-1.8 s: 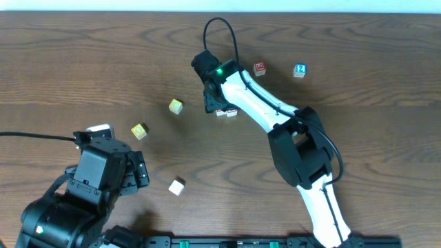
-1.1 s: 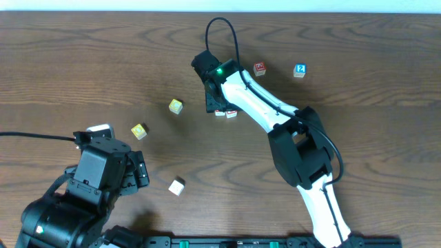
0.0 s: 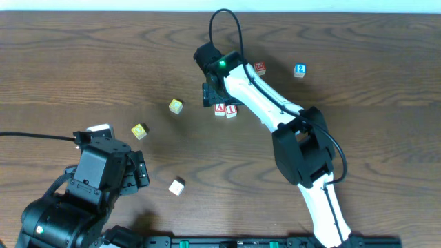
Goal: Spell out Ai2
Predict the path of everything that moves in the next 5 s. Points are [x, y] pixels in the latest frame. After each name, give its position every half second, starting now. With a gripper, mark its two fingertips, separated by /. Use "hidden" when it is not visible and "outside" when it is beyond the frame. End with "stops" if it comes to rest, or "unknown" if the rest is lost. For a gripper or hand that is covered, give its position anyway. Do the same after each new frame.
robot's right gripper: [215, 101]/[245, 100] [212, 113]/[243, 109] [243, 96]/[244, 96] [247, 108]/[247, 108] [244, 118]/[244, 118] [240, 114]/[240, 114] [239, 114]/[239, 114] [237, 114]/[237, 114] [265, 81]/[265, 81] [294, 57]/[302, 59] [291, 54]/[309, 57]

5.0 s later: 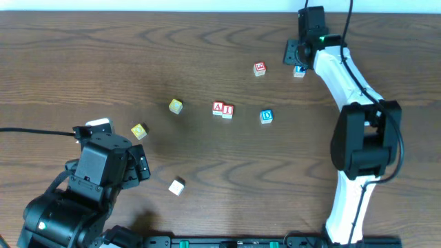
blue number 2 block: [300, 70] hidden hidden hidden hidden [277, 69] [248, 81] hidden hidden hidden hidden
robot's right gripper: [291, 54]/[309, 57] [292, 62]/[310, 65] [292, 69]/[307, 71] [294, 70]/[304, 71] [295, 71]/[303, 72] [280, 56]/[288, 56] [240, 90]/[249, 89] [251, 105]/[259, 104] [242, 121]/[250, 121] [245, 107]/[253, 108] [244, 111]/[251, 111]

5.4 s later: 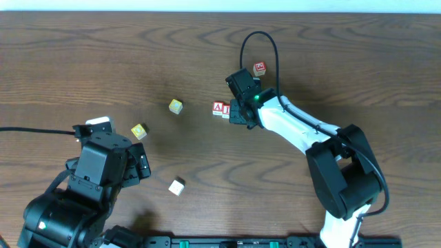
robot's right gripper: [240, 115]/[248, 115] [241, 113]/[248, 114] [238, 112]/[245, 113] [238, 112]/[246, 112] [236, 112]/[247, 112] [234, 101]/[245, 101] [249, 104]/[249, 104] [250, 105]/[250, 105] [250, 113]/[250, 113] [246, 112]/[246, 112] [245, 110]/[245, 110]

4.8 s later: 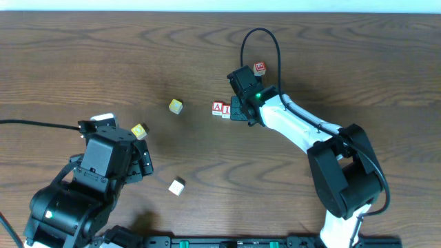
robot's left gripper: [98, 155]/[140, 147] [98, 155]/[140, 147] [98, 155]/[140, 147] [98, 155]/[140, 147] [98, 155]/[140, 147] [98, 155]/[140, 147] [98, 155]/[140, 147] [100, 152]/[141, 143] [100, 150]/[142, 141] [100, 150]/[142, 141] [60, 154]/[104, 140]
robot's right gripper: [245, 110]/[245, 110] [244, 109]/[244, 109] [246, 111]/[246, 111] [258, 117]/[258, 117] [281, 113]/[281, 113] [269, 88]/[279, 90] [301, 75]/[301, 75] [340, 143]/[340, 143] [316, 157]/[357, 162] stops

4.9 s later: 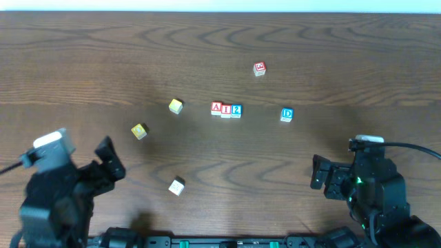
robot's left gripper: [68, 154]/[110, 139] [88, 162]/[127, 156] [107, 157]/[141, 154] [111, 158]/[145, 156] stops
robot's right gripper: [316, 157]/[357, 162] [315, 157]/[357, 162] [315, 157]/[357, 162] [316, 157]/[357, 162] [316, 157]/[357, 162] [319, 160]/[361, 164] [338, 165]/[380, 172] [317, 150]/[353, 155] [312, 151]/[346, 157] stops

